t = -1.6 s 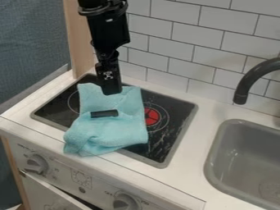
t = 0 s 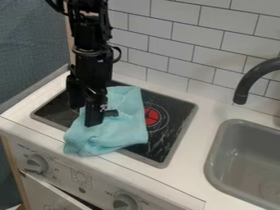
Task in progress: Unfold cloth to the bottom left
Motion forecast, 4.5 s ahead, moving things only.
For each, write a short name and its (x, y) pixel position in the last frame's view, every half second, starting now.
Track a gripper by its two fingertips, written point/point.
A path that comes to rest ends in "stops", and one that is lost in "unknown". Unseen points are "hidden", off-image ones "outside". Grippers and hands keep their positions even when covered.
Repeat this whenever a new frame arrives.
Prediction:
light blue cloth: (108, 121) (108, 121) (108, 121) (108, 121) (108, 121) (113, 123) (115, 128) (115, 135) stops
black robot gripper: (93, 126)/(77, 108) (93, 127)/(78, 110) (92, 128)/(80, 113) (89, 123)/(85, 118) (89, 123)/(87, 120) (106, 122)/(104, 119) (115, 141)/(113, 136) (112, 165)/(109, 157) (114, 173)/(108, 155) (123, 165)/(113, 141)

